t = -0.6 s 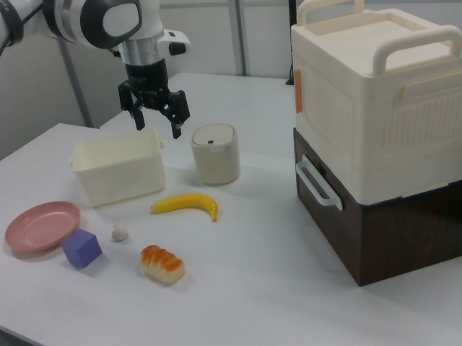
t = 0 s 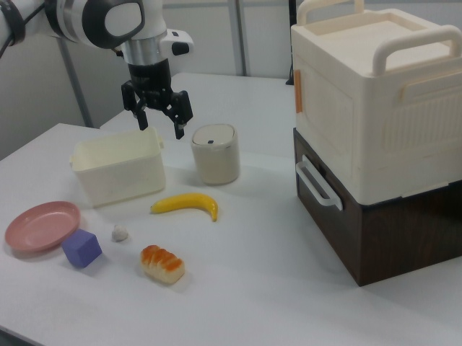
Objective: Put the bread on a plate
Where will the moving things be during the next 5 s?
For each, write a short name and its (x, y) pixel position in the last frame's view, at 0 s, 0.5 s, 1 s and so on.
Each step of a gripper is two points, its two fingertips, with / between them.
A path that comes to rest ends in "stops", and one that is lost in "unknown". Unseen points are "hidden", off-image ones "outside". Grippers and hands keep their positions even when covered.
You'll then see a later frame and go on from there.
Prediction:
bread roll: (162, 264) (162, 264) (162, 264) (162, 264) (162, 264) (162, 264) (162, 264) (162, 264) (162, 262) (160, 258) (158, 254)
gripper: (179, 137)/(146, 129) (180, 137)/(147, 129) (179, 138)/(146, 130) (173, 147)/(139, 140) (175, 167)/(138, 160) (169, 165)/(132, 172) (179, 190)/(146, 204) (178, 220)/(147, 238) (183, 240)/(154, 259) (181, 254)/(153, 274) (169, 253)/(155, 263)

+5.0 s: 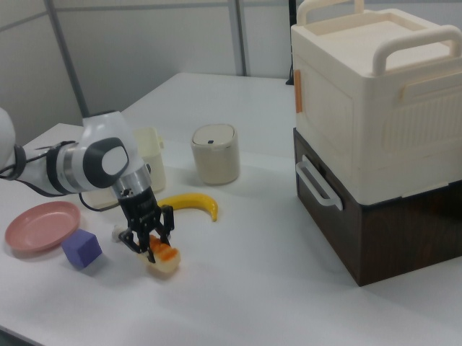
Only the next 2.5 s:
bread roll: (158, 254) (111, 227) (64, 200) (52, 203) (51, 216) (51, 226)
gripper: (169, 252)/(155, 262) (117, 218)/(103, 229) (72, 188)/(54, 201) (55, 195)/(29, 212) (61, 174)/(29, 191) (113, 165)/(78, 172)

